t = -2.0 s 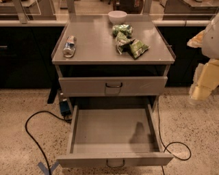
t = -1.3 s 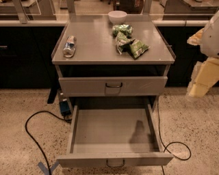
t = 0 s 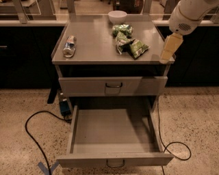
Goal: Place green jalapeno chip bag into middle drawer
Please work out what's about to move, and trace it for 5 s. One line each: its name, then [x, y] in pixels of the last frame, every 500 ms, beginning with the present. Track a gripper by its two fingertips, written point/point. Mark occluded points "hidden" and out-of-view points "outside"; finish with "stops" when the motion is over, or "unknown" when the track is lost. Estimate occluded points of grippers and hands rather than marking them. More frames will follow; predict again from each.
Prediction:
green jalapeno chip bag: [131, 46] [131, 46] [131, 46] [131, 46] [131, 46] [131, 46] [131, 46] [131, 46] [131, 46] [130, 45] [125, 44]
robot gripper with yellow fingers: [163, 62]/[168, 25] [156, 57]/[160, 20] [149, 51]/[154, 17] [144, 47]/[150, 16] [142, 49]/[149, 20] [139, 53]/[147, 26] [135, 56]/[141, 30] [133, 58]/[137, 33] [131, 58]/[134, 36] [131, 52]/[131, 43] [128, 45]/[127, 41]

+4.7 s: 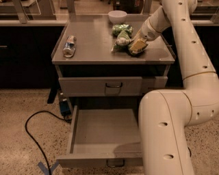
green jalapeno chip bag: [129, 44] [123, 43] [119, 39] [118, 34] [118, 41] [117, 51] [116, 52] [113, 60] [111, 71] [110, 81] [110, 86]
robot gripper with yellow fingers: [131, 50]/[130, 44] [127, 43]/[126, 39] [124, 38]/[123, 33] [124, 33]/[123, 28] [124, 41]/[124, 36] [122, 50]/[122, 46] [121, 52]/[121, 47] [120, 60]/[119, 55] [118, 72]/[118, 67] [118, 83]/[118, 78] [118, 88]/[117, 83]

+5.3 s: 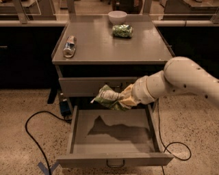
green jalapeno chip bag: [112, 98] [114, 108] [116, 112] [117, 121] [117, 131] [116, 133] [113, 130] stops
robot gripper with yellow fingers: [119, 102]/[119, 97] [122, 112]/[121, 108] [123, 116]/[123, 112] [123, 126]/[122, 122] [123, 135]/[122, 131] [120, 137]/[120, 133] [117, 133]/[117, 130] stops

